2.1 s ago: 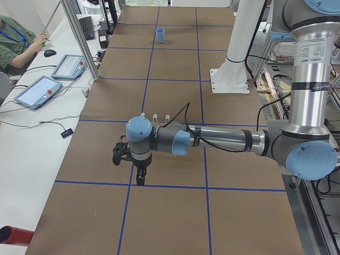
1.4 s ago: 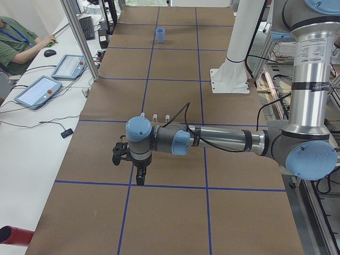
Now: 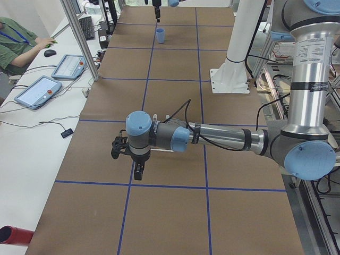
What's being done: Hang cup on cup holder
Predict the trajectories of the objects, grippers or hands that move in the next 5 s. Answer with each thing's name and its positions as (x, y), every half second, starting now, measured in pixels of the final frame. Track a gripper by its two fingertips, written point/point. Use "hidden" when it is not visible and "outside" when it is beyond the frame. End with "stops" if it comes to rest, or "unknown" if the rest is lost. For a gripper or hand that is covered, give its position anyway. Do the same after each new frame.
light blue cup: (160, 36) (160, 36) (160, 36) (160, 35) (160, 34) (160, 29) (160, 23) (164, 16) (174, 10) (180, 9) (182, 10)
robot's left gripper: (140, 177)/(143, 159) (140, 176)/(143, 158) (139, 176)/(143, 157) (139, 175)/(143, 157) (138, 173)/(142, 155) (129, 155)/(135, 138) (126, 116)/(130, 101) (134, 75)/(135, 59) (151, 50)/(149, 33) (168, 33)/(164, 18) (174, 26)/(169, 11)
robot's right gripper: (159, 23)/(158, 20) (160, 27)/(159, 24) (162, 31)/(161, 28) (162, 33)/(161, 30) (160, 31)/(160, 31) (157, 27)/(157, 27) (157, 23)/(156, 23) (163, 15)/(163, 16) (175, 13)/(175, 13) (180, 15)/(180, 15) (180, 16)/(180, 17)

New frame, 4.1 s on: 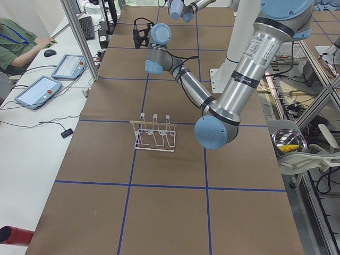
light blue cup: (176, 9) (181, 10) (182, 10) (182, 9) (183, 9) (183, 9) (184, 9) hidden hidden (138, 57) (138, 71)
robot's left gripper: (155, 45)/(152, 28) (170, 31)/(166, 16) (175, 25)/(170, 10) (181, 24)/(175, 10) (183, 22)/(177, 9) (183, 20)/(179, 10) (185, 19)/(181, 9) (175, 19)/(172, 8) (160, 31)/(159, 19) (140, 53)/(141, 42) (135, 73)/(137, 63)
robot's right gripper: (177, 13)/(177, 14) (180, 15)/(180, 16) (181, 16)/(180, 17) (181, 17)/(181, 17) (180, 17)/(180, 18) (181, 16)/(180, 18) (182, 11)/(180, 21) (168, 8)/(165, 19) (150, 16)/(147, 19) (142, 14)/(141, 11) (147, 9)/(146, 5)

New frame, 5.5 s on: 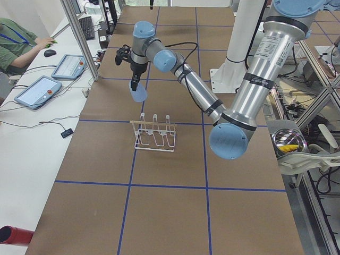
light blue cup: (138, 91) (138, 97) (138, 103) (138, 108) (141, 113) (144, 117) stops
robot's left gripper: (134, 90)/(137, 82) (129, 101)/(133, 92) (130, 105)/(133, 97) (133, 108)/(137, 100) (137, 113)/(140, 104) (137, 118)/(143, 106) (133, 118)/(138, 106) (132, 134)/(137, 120) (131, 159)/(133, 141) (141, 182)/(142, 163) (142, 187)/(144, 167)
robot's right gripper: (152, 10)/(153, 5) (154, 10)/(155, 6) (154, 10)/(155, 6) (154, 10)/(155, 6) (154, 10)/(155, 6) (155, 10)/(156, 5) (156, 9)/(156, 5) (159, 10)/(160, 5) (162, 6)/(164, 2) (168, 7)/(169, 3) (166, 7)/(167, 2)

